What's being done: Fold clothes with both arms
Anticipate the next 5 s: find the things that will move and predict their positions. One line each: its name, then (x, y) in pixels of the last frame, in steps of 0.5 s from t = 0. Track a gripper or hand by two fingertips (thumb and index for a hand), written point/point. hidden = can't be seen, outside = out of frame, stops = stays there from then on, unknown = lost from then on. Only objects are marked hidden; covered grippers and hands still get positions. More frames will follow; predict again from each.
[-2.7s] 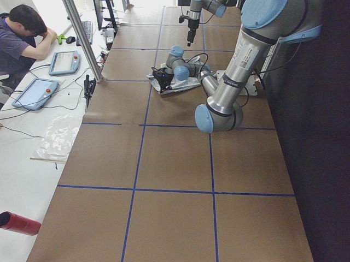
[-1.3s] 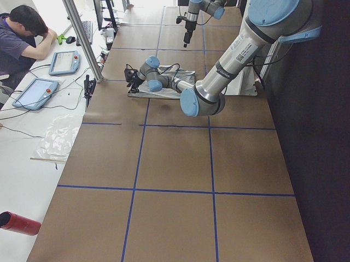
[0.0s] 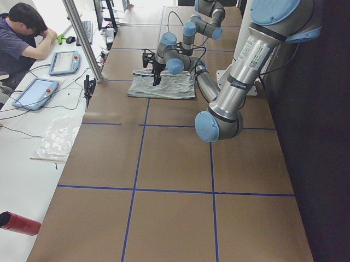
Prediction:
robot's right gripper: (187, 70)/(186, 62) (189, 75)/(188, 67) (190, 75)/(189, 66) (191, 74)/(189, 65) (189, 72)/(187, 62) (188, 65)/(186, 56) (183, 65)/(180, 56) (181, 74)/(178, 65) (182, 74)/(179, 65) (182, 72)/(179, 64) (181, 67)/(178, 58)

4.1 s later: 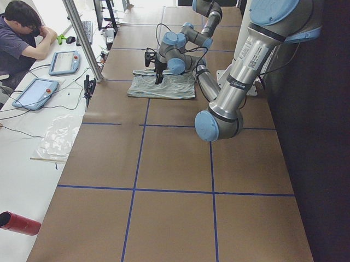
human hand on the left: (41, 31)/(39, 27) (38, 31)/(36, 28) (36, 32)/(33, 30) (35, 32)/(32, 29) (34, 31)/(31, 28) (34, 30)/(31, 27) (36, 31)/(33, 28) (38, 32)/(35, 29) (39, 33)/(37, 29) stops
robot's right gripper: (182, 74)/(179, 65) (182, 71)/(178, 62) (181, 65)/(177, 56) (174, 65)/(170, 56) (168, 73)/(164, 64) (168, 73)/(165, 65) (169, 73)/(166, 64) (168, 70)/(165, 61) (165, 62)/(162, 53) (159, 61)/(156, 53) (152, 69)/(149, 61)

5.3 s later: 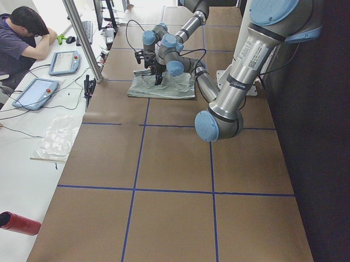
human hand on the left: (40, 34)/(37, 31) (40, 35)/(37, 31) (40, 35)/(38, 31) (40, 36)/(38, 32) (41, 36)/(38, 32) (41, 37)/(38, 33) (41, 37)/(38, 33) (38, 40)/(36, 38) (32, 45)/(32, 46) (27, 51)/(28, 54) (26, 56)/(28, 60)
robot's left gripper: (156, 85)/(156, 74) (156, 85)/(156, 74) (156, 85)/(156, 74) (156, 85)/(156, 73) (156, 84)/(156, 73) (157, 84)/(156, 72) (163, 86)/(161, 74) (180, 94)/(174, 85) (189, 97)/(183, 89) (193, 98)/(187, 91) (193, 99)/(188, 93)
robot's right gripper: (153, 74)/(150, 65) (155, 75)/(151, 66) (155, 75)/(152, 66) (154, 72)/(150, 64) (149, 62)/(145, 54) (143, 59)/(140, 50) (152, 58)/(150, 51) (163, 57)/(162, 51) stops

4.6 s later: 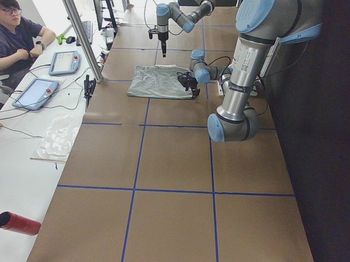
human hand on the left: (26, 51)/(28, 56) (26, 57)/(28, 61) (27, 62)/(29, 67) (20, 68)/(22, 72) (14, 73)/(15, 77) (9, 76)/(10, 81) outside outside outside outside (16, 67)/(17, 71)
human hand on the right: (31, 51)/(32, 56) outside outside outside outside (26, 44)/(24, 43) (16, 50)/(15, 52) (5, 56)/(5, 62) (4, 59)/(4, 66) (8, 61)/(8, 66) (13, 62)/(12, 66)
robot's left gripper: (193, 98)/(187, 91) (193, 99)/(188, 93) (193, 99)/(189, 94) (195, 101)/(191, 97) (195, 100)/(192, 97) (194, 99)/(193, 97) (194, 95)/(194, 95) (195, 93)/(194, 93) stops
robot's right gripper: (165, 57)/(164, 51) (165, 57)/(164, 51) (165, 58)/(164, 51) (165, 58)/(164, 51) (165, 58)/(164, 51) (165, 57)/(164, 51) (166, 58)/(166, 52) (176, 66)/(180, 60) (186, 73)/(193, 67) (188, 76)/(195, 71) (187, 76)/(194, 71)

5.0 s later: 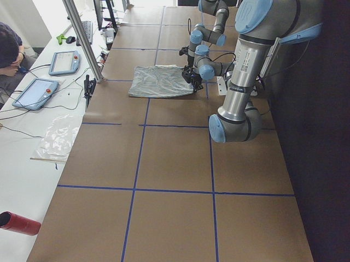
striped shirt: (162, 82) (163, 82) (163, 82) (164, 82) (166, 81) (171, 82) (176, 82) (171, 83) (167, 83) (163, 83) (160, 82)
human hand on the left: (16, 67)/(17, 71) (20, 69)/(22, 71) (23, 70)/(26, 72) (26, 70)/(29, 72) (25, 69)/(29, 71) (24, 68)/(27, 71) stops
human hand on the right: (13, 62)/(12, 66) (20, 59)/(21, 62) (27, 55)/(30, 59) (32, 52)/(36, 56) stops
robot's left gripper: (195, 92)/(195, 92) (195, 93)/(195, 92) (195, 92)/(195, 92) (195, 92)/(195, 92) (199, 90)/(199, 90) (210, 90)/(210, 90) (210, 87)/(210, 87) (196, 82)/(196, 81) (178, 81)/(178, 80) (175, 83)/(175, 82) (154, 87)/(153, 86)
robot's right gripper: (187, 76)/(194, 71) (187, 76)/(194, 71) (189, 75)/(191, 74) (189, 74)/(189, 74) (191, 72)/(191, 72) (201, 70)/(201, 70) (199, 69)/(199, 69) (185, 65)/(185, 65) (171, 69)/(172, 68) (166, 70)/(167, 70) (151, 70)/(152, 70)

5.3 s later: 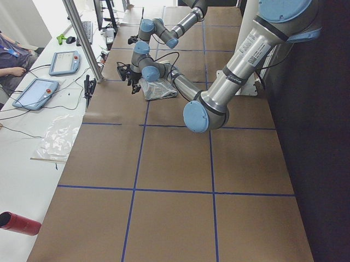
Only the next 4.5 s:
robot's left gripper: (134, 93)/(130, 86) (132, 95)/(128, 84) (133, 100)/(132, 87) (124, 126)/(129, 113) (127, 159)/(138, 145) (139, 176)/(150, 160) (148, 182)/(156, 165) (153, 186)/(161, 168) (154, 186)/(161, 168) (155, 184)/(160, 165)
robot's right gripper: (138, 67)/(141, 65) (132, 60)/(138, 55) (137, 41)/(139, 35) (150, 17)/(149, 12) (166, 2)/outside outside (176, 3)/outside stops

